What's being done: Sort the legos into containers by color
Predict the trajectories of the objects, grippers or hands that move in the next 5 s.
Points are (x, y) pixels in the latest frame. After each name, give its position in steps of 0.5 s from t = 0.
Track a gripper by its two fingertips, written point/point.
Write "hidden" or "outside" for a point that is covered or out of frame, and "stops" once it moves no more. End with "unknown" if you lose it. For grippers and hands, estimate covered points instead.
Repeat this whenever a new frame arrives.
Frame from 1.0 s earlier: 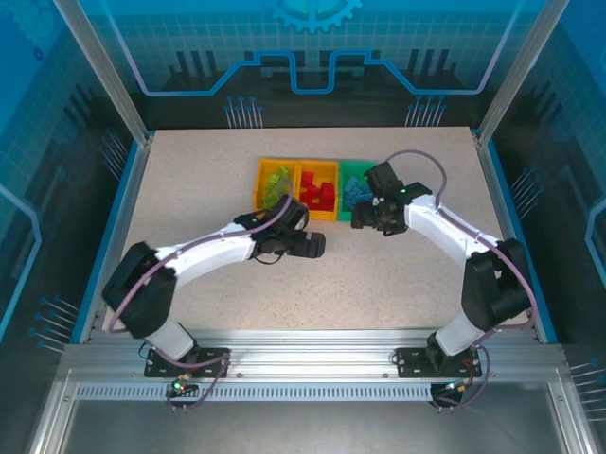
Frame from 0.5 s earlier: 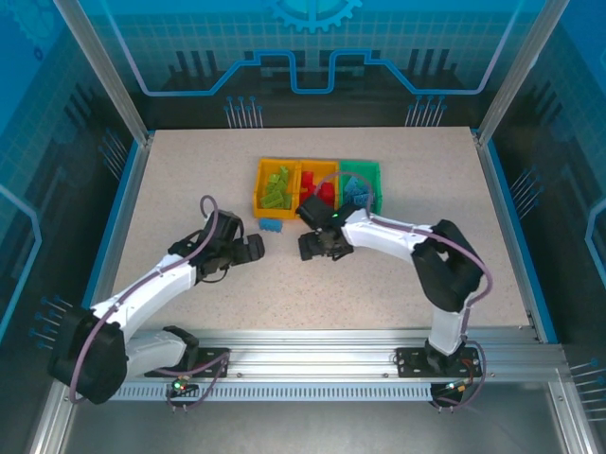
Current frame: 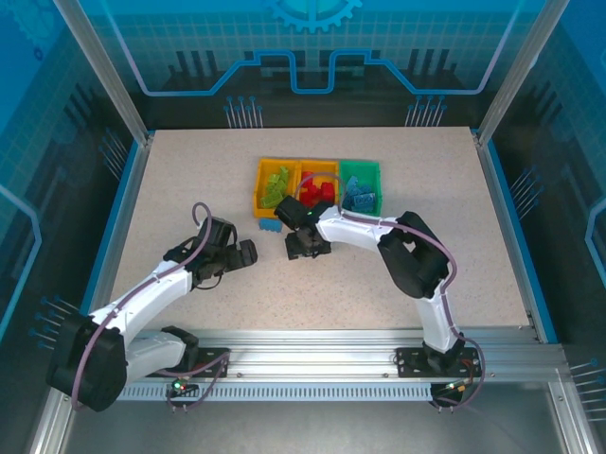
small blue lego brick: hidden hidden hidden (363, 185) (363, 185) (363, 184) (364, 184) (364, 184) (364, 184) (357, 186) (339, 193)
yellow bin with green legos: (276, 188) (276, 188) (276, 188) (276, 188) (276, 188) (276, 188) (276, 188) (277, 188) (277, 188) (270, 187) (251, 200)
yellow bin with red legos: (317, 190) (317, 190) (317, 190) (317, 190) (317, 190) (317, 190) (317, 190) (317, 190) (318, 190) (311, 190) (292, 200)
green bin with blue legos: (360, 191) (360, 191) (360, 191) (360, 191) (360, 191) (360, 191) (360, 191) (360, 191) (361, 191) (353, 193) (335, 200)
robot's left gripper: (217, 261)/(248, 252) (217, 262)/(248, 252) (227, 264)/(257, 256) (236, 252)/(267, 247) (252, 238)/(283, 238) (252, 232)/(283, 233) (255, 227)/(283, 228) (261, 223)/(283, 224) (264, 228)/(283, 230) (270, 246)/(290, 248) (282, 225)/(302, 227)
robot's right gripper: (297, 252)/(317, 249) (320, 228)/(332, 227) (352, 175)/(362, 176) (351, 179)/(375, 182) (381, 184)/(406, 190) (381, 187)/(405, 192) (382, 187)/(406, 193) (377, 192)/(398, 197) (378, 195)/(393, 199) (369, 202)/(375, 202) (353, 209)/(358, 209)

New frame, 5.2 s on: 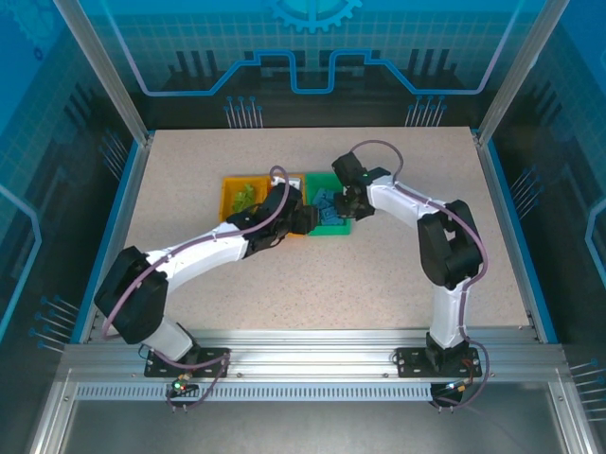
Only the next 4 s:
robot's left gripper: (290, 211)/(311, 213) (305, 193)/(325, 195) (303, 195)/(333, 198) (275, 192)/(308, 194) (202, 215)/(237, 211) (179, 223)/(215, 216) (186, 222)/(220, 219) (194, 217)/(226, 215) (194, 212)/(225, 210)
robot's right gripper: (344, 213)/(351, 212) (342, 217)/(368, 219) (375, 215)/(406, 218) (400, 219)/(433, 221) (402, 218)/(433, 218) (395, 211)/(427, 208) stops

